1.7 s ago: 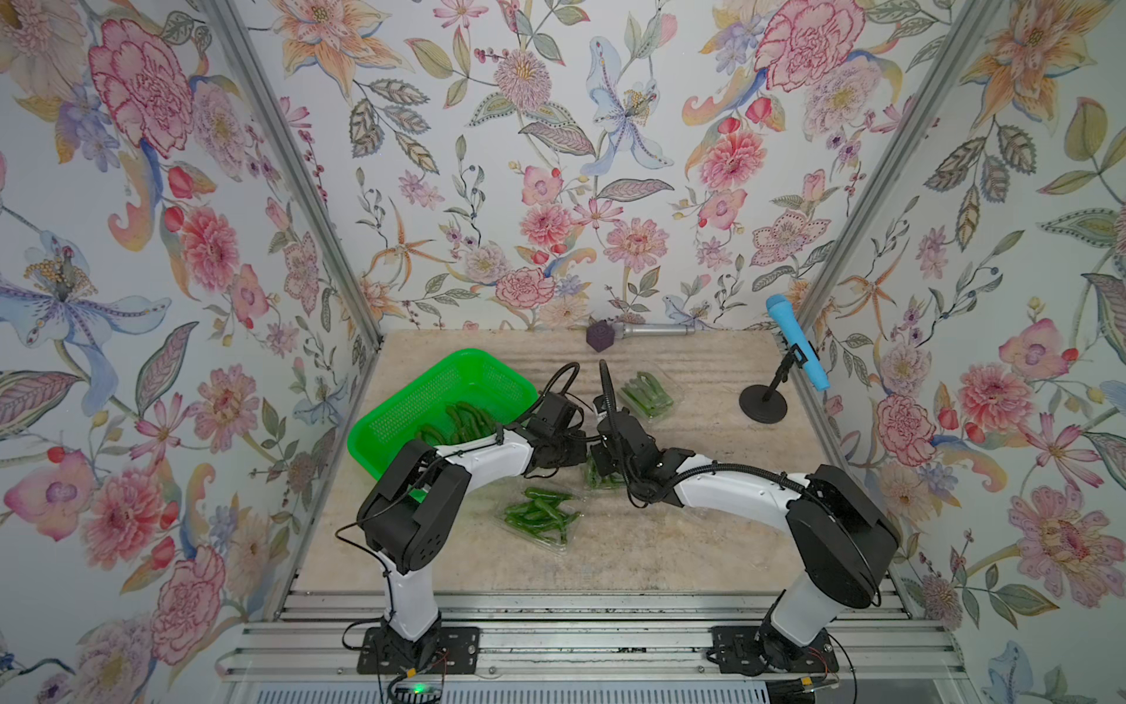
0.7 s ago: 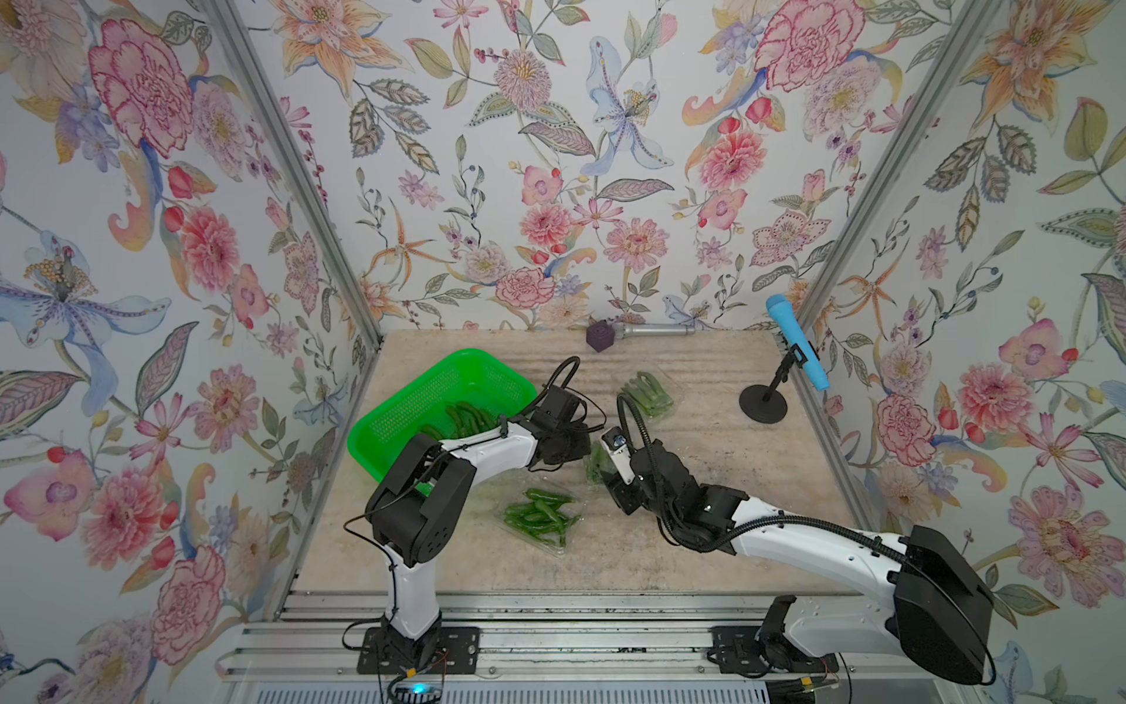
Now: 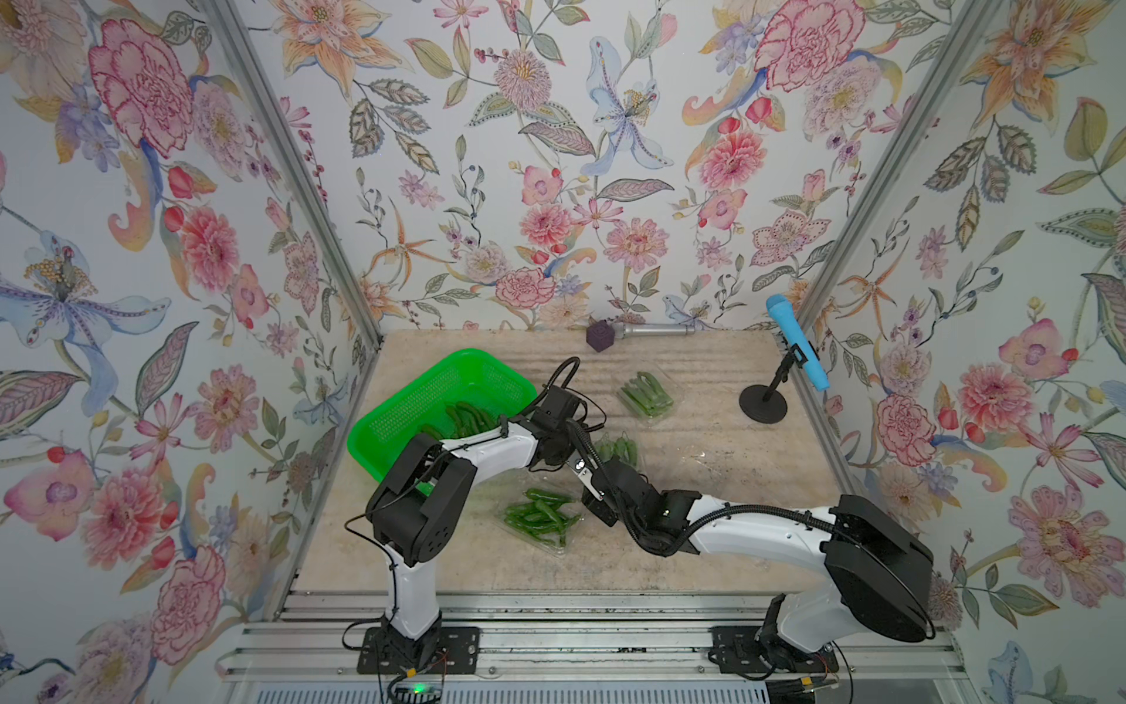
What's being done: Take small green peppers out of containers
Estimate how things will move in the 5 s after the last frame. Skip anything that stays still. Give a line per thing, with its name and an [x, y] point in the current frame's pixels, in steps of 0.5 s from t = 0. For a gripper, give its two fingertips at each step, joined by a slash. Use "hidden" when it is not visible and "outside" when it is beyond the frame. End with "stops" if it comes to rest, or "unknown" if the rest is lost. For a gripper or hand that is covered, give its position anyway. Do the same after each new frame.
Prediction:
clear plastic pepper container: [614, 458] [616, 456] [616, 452] [614, 448] [610, 446] [607, 447] [597, 451] [585, 451] [576, 450] stops
small green pepper: [611, 452] [612, 451] [612, 447] [611, 443] [607, 443] [603, 446] [593, 449] [581, 449] [571, 446] [566, 446] hidden
small green pepper: hidden hidden hidden hidden [596, 447] [594, 449] [585, 454] [572, 455] [561, 453] stops
small green pepper: hidden hidden [609, 447] [607, 444] [604, 445] [600, 447] [590, 451] [578, 451] [567, 450] [563, 450] hidden
small green pepper: [617, 456] [619, 454] [619, 450] [618, 446] [613, 446] [608, 449] [599, 453] [587, 453] [577, 451] stops
small green pepper: [630, 452] [631, 451] [632, 446] [630, 441] hidden [619, 444] [611, 445] [600, 444] [591, 441] stops
robot's left gripper: [585, 448]/[586, 448] [586, 448]/[586, 448] [588, 448]/[588, 448] [587, 448]/[587, 448] [585, 446]/[586, 446] [584, 447]/[584, 447] [568, 451]/[573, 450] [545, 442]/[556, 438] [538, 434]/[550, 430] [549, 438]/[565, 438] [547, 450]/[563, 450]
robot's right gripper: [587, 487]/[604, 466] [589, 477]/[605, 459] [594, 469]/[606, 457] [602, 455]/[604, 453] [616, 445]/[617, 445] [621, 436]/[622, 436] [627, 424]/[645, 423] [625, 426]/[647, 426] [635, 413]/[660, 415] [650, 438]/[676, 441] [647, 441]/[671, 443]

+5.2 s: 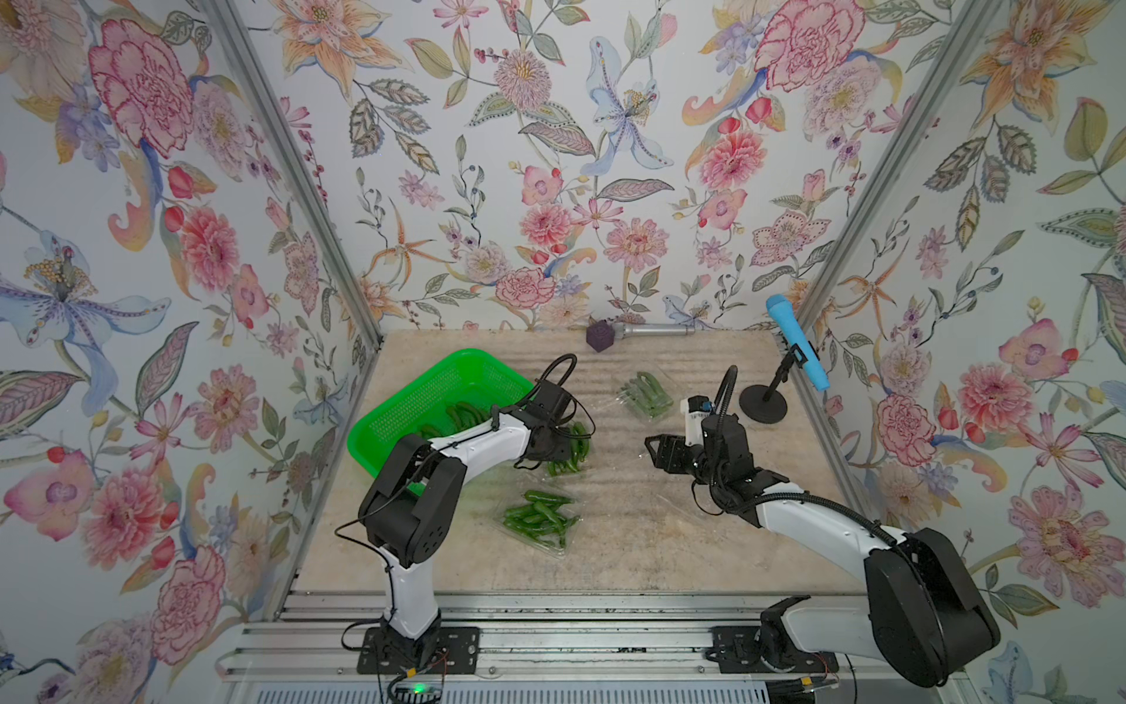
robot's left gripper: [549, 450]/[563, 450] [546, 449]/[559, 450] [549, 447]/[555, 447] [545, 420]/[552, 420] [461, 388]/[473, 385] [425, 412]/[440, 407] [509, 399]/[537, 401] [537, 427]/[562, 429] [548, 430]/[569, 431] stops
robot's right gripper: [647, 441]/[671, 443] [647, 441]/[671, 443] [647, 440]/[671, 442] [645, 430]/[671, 431] [643, 430]/[673, 432] [649, 429]/[690, 432] [654, 449]/[699, 448] stops

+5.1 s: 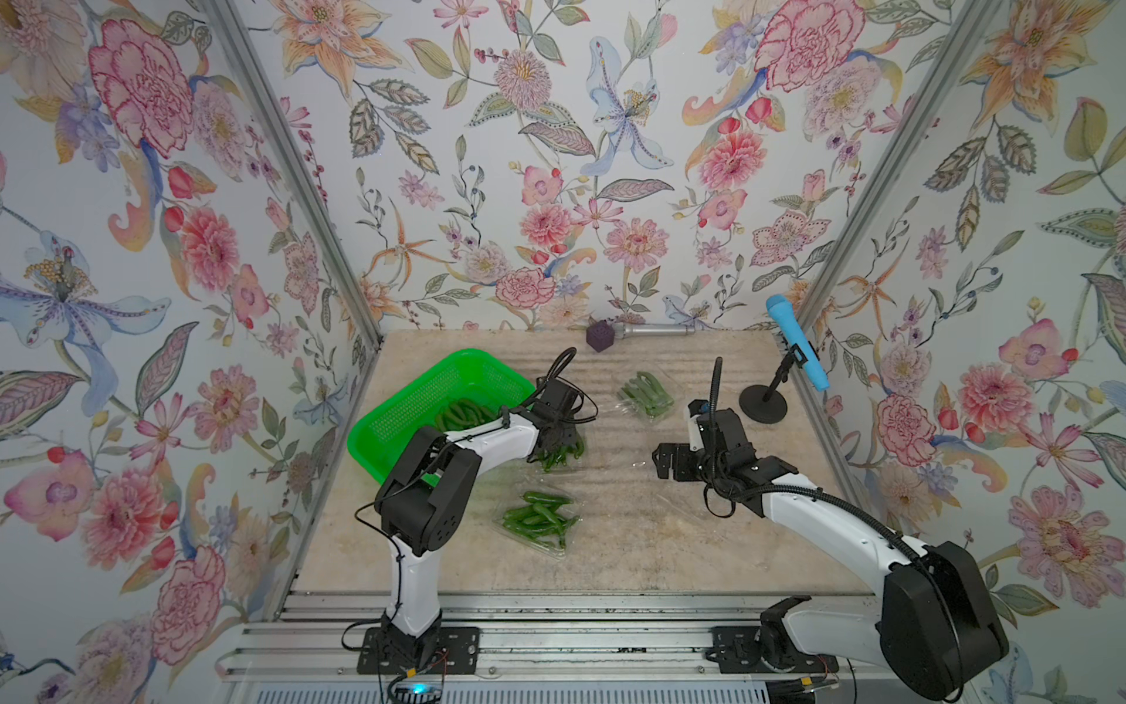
small green pepper: [547, 454] [547, 452] [547, 452] [547, 452] [544, 440] [486, 414] [460, 410] stops
robot's left gripper: [549, 432]/[569, 428] [551, 430]/[568, 426] [556, 429]/[564, 426] [557, 429]/[564, 427] [555, 415]/[563, 413] [502, 379]/[510, 377] [456, 393]/[476, 387] [532, 400]/[557, 402] [549, 426]/[571, 430] [557, 439]/[578, 443] [558, 445]/[576, 447]

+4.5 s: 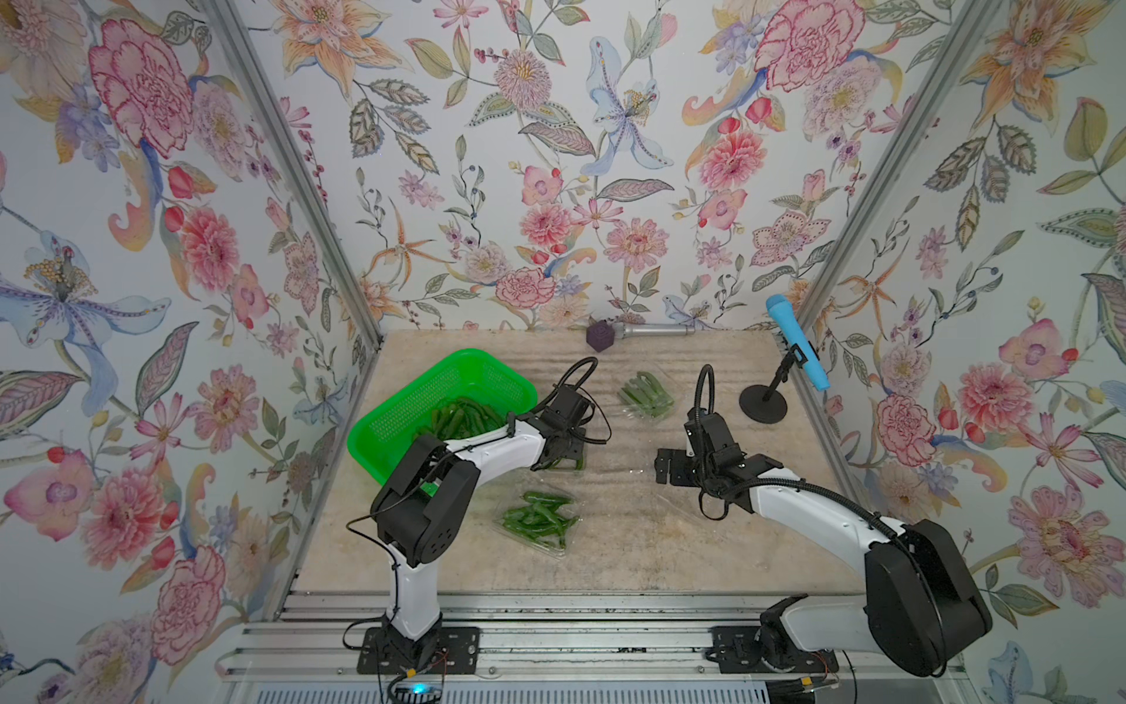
small green pepper: hidden hidden hidden [547, 444] hidden [440, 449] [447, 449] hidden hidden [449, 449] [449, 449]
small green pepper: hidden hidden hidden [551, 449] [551, 449] [551, 449] [551, 449] [551, 450] [547, 448] [525, 436] [482, 419]
robot's left gripper: [557, 439]/[578, 443] [558, 445]/[576, 447] [563, 446]/[569, 447] [561, 428]/[568, 429] [485, 395]/[495, 394] [430, 418]/[445, 414] [430, 424]/[447, 419] [435, 438]/[453, 433] [435, 441]/[452, 435] [415, 428]/[433, 421] [414, 425]/[432, 417]
robot's right gripper: [657, 463]/[699, 466] [659, 461]/[701, 465] [658, 460]/[700, 464] [644, 450]/[685, 451] [578, 434]/[616, 426] [545, 444]/[576, 438] [539, 444]/[558, 442] [538, 447]/[556, 446] [547, 448]/[552, 447] [523, 412]/[529, 410] [473, 395]/[478, 394]

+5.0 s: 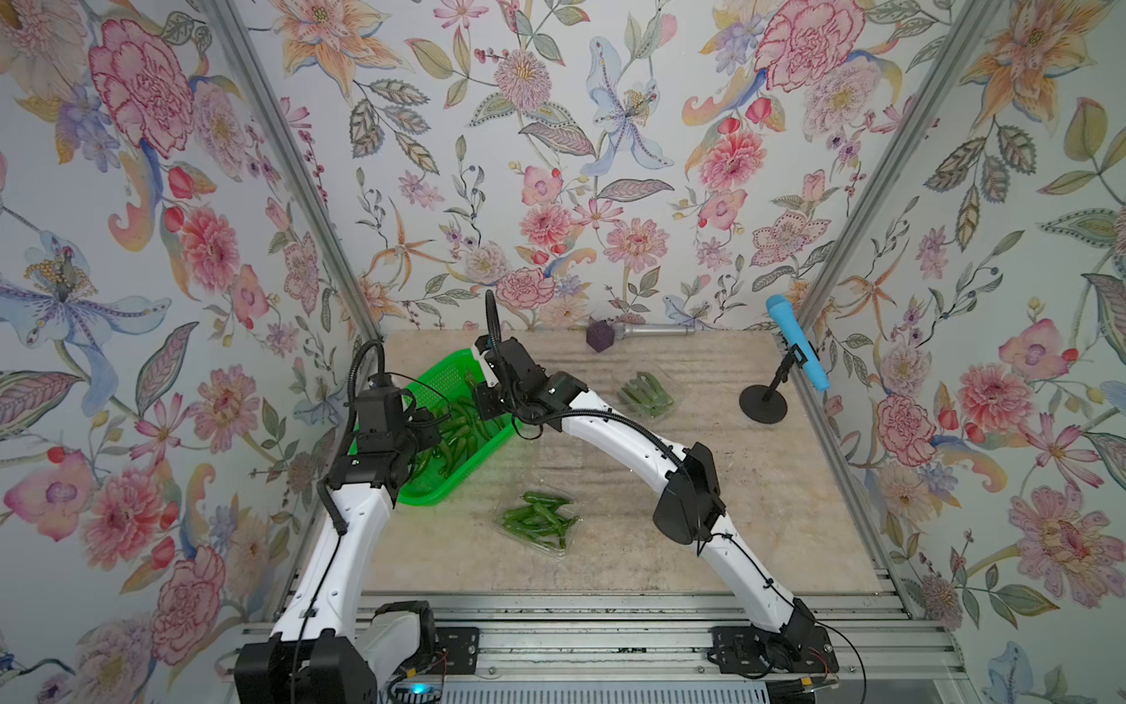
clear plastic pepper container: [542, 519] [542, 519] [542, 519] [542, 519] [542, 519] [545, 512] [543, 487] [540, 484] [541, 486] [541, 488] [555, 487]
robot's left gripper: [414, 425]/[432, 417] [420, 433]/[440, 425] [448, 450]/[468, 445] [498, 515]/[517, 511] [510, 540]/[531, 534] [514, 539]/[535, 532] [508, 516]/[528, 510] [499, 512]/[518, 505] [484, 512]/[501, 503] [490, 487]/[504, 479] [514, 459]/[527, 454]
robot's right gripper: [473, 395]/[478, 393] [476, 414]/[490, 409] [504, 411]/[525, 402] [580, 487]/[602, 482] [575, 493]/[598, 487] [566, 494]/[588, 487] [575, 510]/[597, 504] [570, 473]/[592, 467] [552, 461]/[574, 452] [558, 491]/[580, 481] [572, 516]/[594, 509]

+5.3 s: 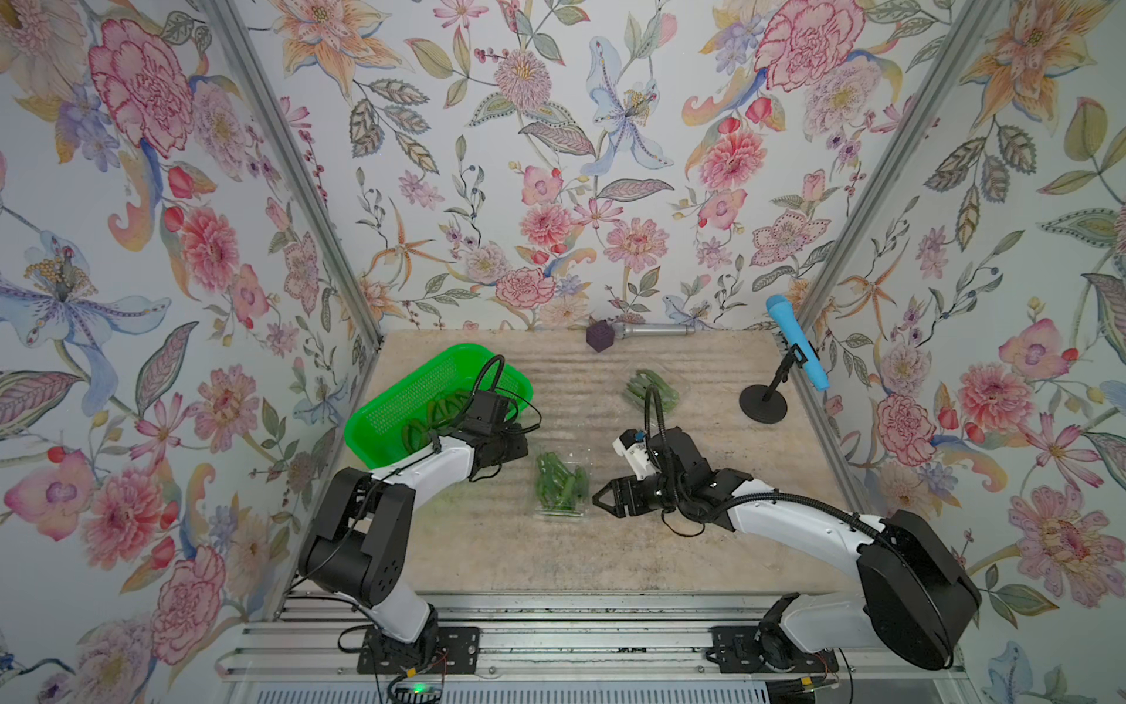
robot's left gripper: [512, 447]/[527, 442] [507, 481]/[522, 477] [534, 527]/[550, 526] [537, 528]/[552, 526] [506, 514]/[522, 508] [495, 504]/[510, 498] [499, 490]/[513, 485] [490, 476]/[504, 470] [528, 504]/[543, 501] [544, 525]/[558, 523] [548, 522]/[563, 519]
robot's right gripper: [593, 501]/[615, 496] [571, 454]/[590, 448] [540, 450]/[560, 442] [540, 447]/[560, 439] [545, 461]/[565, 451] [548, 473]/[568, 462] [552, 477]/[572, 466] [556, 463]/[577, 452] [539, 424]/[561, 414] [535, 426]/[557, 416] [543, 447]/[564, 437]

